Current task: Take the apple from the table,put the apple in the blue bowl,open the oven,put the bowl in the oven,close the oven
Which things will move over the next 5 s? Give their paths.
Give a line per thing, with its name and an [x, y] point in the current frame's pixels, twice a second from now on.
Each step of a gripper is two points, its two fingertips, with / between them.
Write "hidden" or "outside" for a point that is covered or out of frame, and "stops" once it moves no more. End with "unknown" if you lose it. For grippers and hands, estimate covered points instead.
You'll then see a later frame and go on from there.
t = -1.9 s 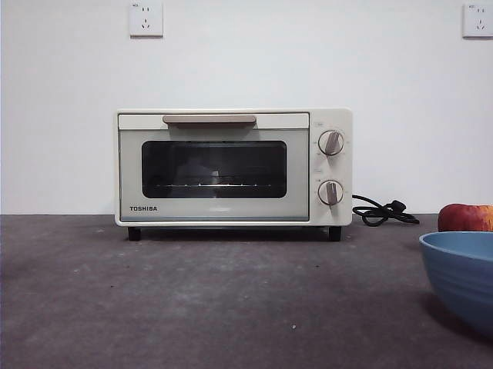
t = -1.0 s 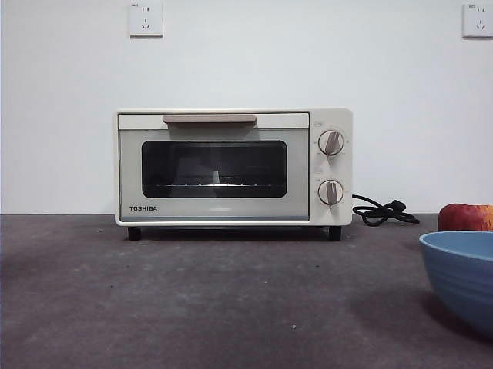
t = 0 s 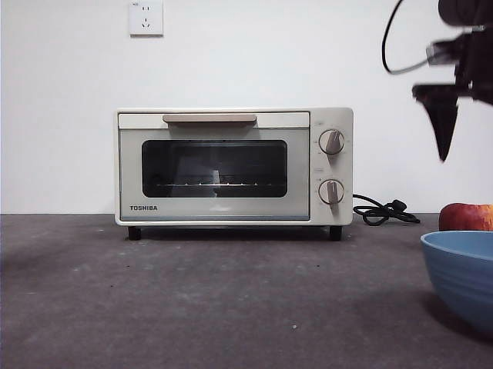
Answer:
red apple: [468, 224] [468, 224] [468, 214] [464, 160] [467, 112] [483, 155] [485, 225] [482, 252] [481, 258] stops
left gripper: outside outside outside outside outside outside outside outside [89, 79]/[92, 75] [139, 88]/[143, 84] [191, 108]/[194, 106]
right gripper: [443, 161]/[491, 168] [432, 195]/[491, 204] [428, 213]/[491, 222] [423, 163]/[491, 169] [423, 117]/[491, 124] [440, 157]/[491, 166] [442, 234]/[491, 243] [434, 251]/[491, 261] [420, 170]/[491, 180] outside outside

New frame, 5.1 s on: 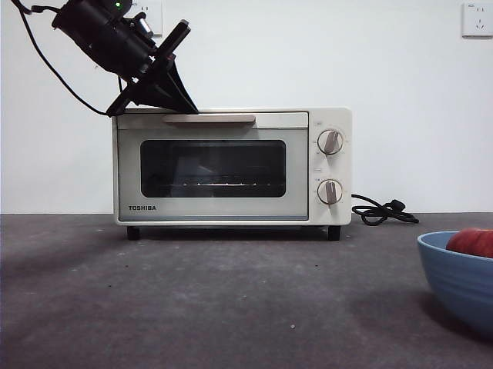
red apple: [481, 258] [481, 258] [481, 258] [481, 258] [481, 258] [481, 258] [481, 258] [481, 258] [481, 258] [479, 258] [470, 237]
blue bowl: [473, 280] [473, 280] [473, 280] [473, 280] [473, 280] [473, 280] [473, 280] [473, 280] [473, 280] [472, 280] [464, 272]
oven door with glass window: [213, 167] [212, 167] [211, 170] [206, 195] [205, 223] [205, 228] stops
left gripper: [195, 115]/[198, 112] [195, 118]/[199, 115] [183, 131]/[187, 127] [162, 176]/[167, 171] [173, 181]/[178, 176] [180, 118]/[185, 113] [110, 88]/[118, 83] [64, 19]/[73, 14] outside outside outside
right gripper: outside outside outside outside outside outside outside [491, 204]/[491, 211] [491, 239]/[491, 247] [491, 262]/[491, 267] [491, 245]/[491, 248]

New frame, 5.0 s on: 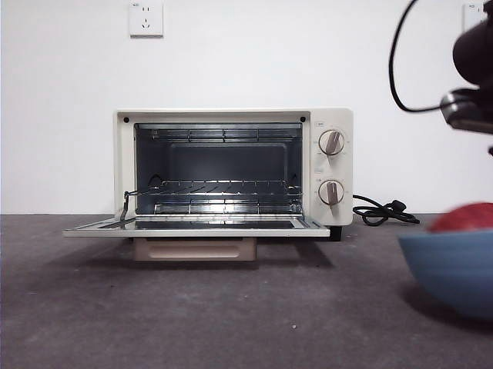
red apple: [470, 236] [307, 123] [251, 138] [241, 155] [239, 156] stops
blue bowl: [464, 271] [306, 139] [250, 149] [242, 165] [241, 168] stops
left gripper: outside outside outside outside outside outside outside outside [14, 63]/[23, 58] [32, 155]/[37, 151] [41, 229]/[46, 224]
right gripper: [491, 244]/[491, 248] [353, 130]/[357, 132] [289, 144]/[292, 145] [278, 160]/[282, 162] [274, 159]/[289, 162] [274, 158]/[296, 163] [280, 129]/[305, 133] [293, 80]/[316, 80] [297, 15]/[310, 15] outside outside

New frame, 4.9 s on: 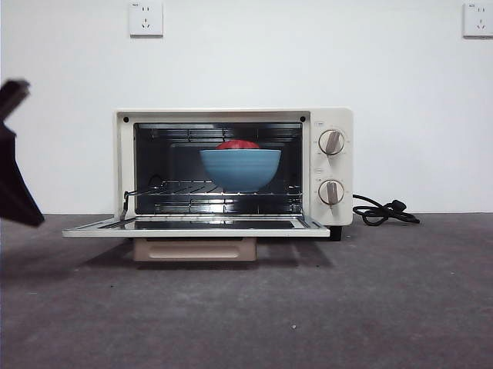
blue bowl: [240, 169] [240, 169] [240, 169] [240, 169] [240, 168] [241, 163] [242, 158] [242, 163] stops
oven door with glass window: [205, 228] [205, 228] [205, 228] [205, 228] [205, 227] [205, 209] [209, 178] [213, 168] stops
left gripper: [38, 226]/[43, 221] [53, 242]/[58, 236] [60, 255]/[65, 250] [63, 262]/[68, 257] [74, 254]/[78, 249] [87, 227]/[90, 224] [108, 175]/[110, 172] [119, 127]/[122, 124] [123, 100]/[126, 97] [109, 69]/[111, 66] outside

